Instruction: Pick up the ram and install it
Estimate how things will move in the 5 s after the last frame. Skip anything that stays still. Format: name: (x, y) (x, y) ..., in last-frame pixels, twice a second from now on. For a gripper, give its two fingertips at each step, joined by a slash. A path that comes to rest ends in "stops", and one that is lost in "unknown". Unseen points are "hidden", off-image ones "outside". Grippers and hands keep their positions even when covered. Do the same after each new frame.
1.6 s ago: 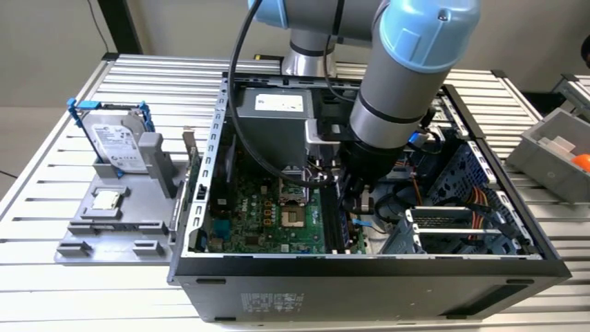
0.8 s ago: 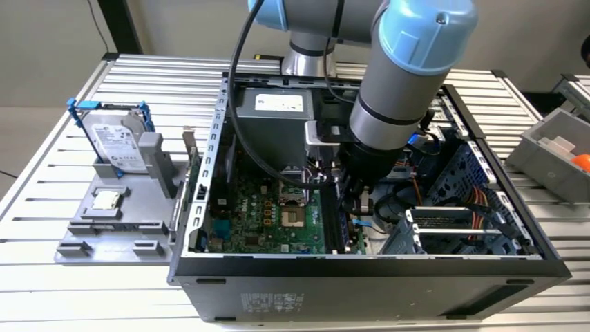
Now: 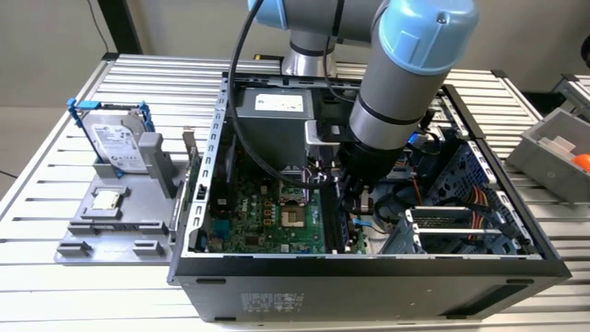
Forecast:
gripper: (343, 206)/(343, 206) (344, 204)/(344, 204) (345, 202)/(345, 202) (346, 200)/(346, 200) (346, 199)/(346, 199) (347, 196)/(347, 196) (349, 192)/(349, 192) (350, 189)/(350, 189) (351, 186)/(351, 186) stops

